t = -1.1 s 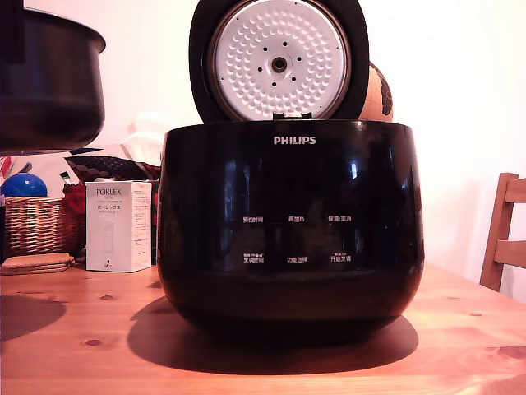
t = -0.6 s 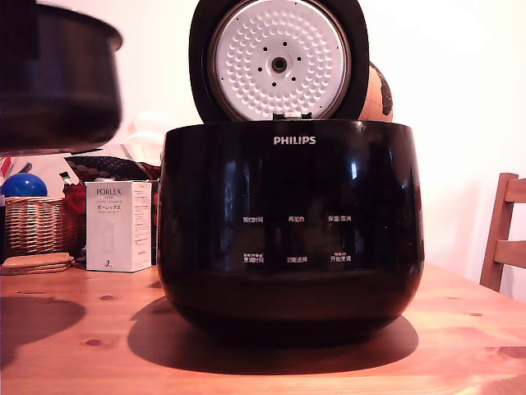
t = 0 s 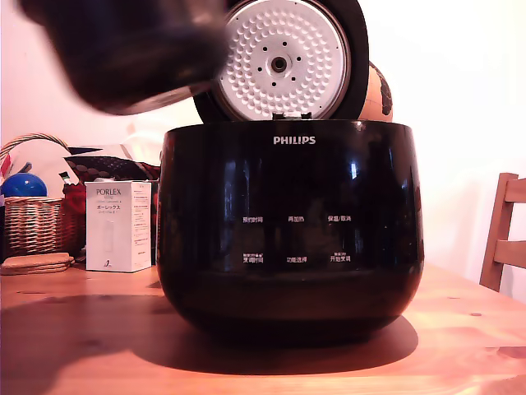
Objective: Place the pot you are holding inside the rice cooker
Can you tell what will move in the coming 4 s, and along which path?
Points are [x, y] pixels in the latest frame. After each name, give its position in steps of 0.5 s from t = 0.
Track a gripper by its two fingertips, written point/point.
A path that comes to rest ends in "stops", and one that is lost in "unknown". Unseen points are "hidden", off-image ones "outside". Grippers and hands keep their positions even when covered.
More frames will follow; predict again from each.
black inner pot: [130, 35] [214, 15] [258, 57] [273, 90] [276, 115] [279, 132] [286, 181] stops
black robot gripper: [120, 7]/[123, 5] [197, 0]/[201, 0] [246, 37]/[250, 35] [267, 72]/[270, 70] [279, 93]/[281, 91] [285, 88]/[286, 88] [293, 85]/[292, 86] outside outside

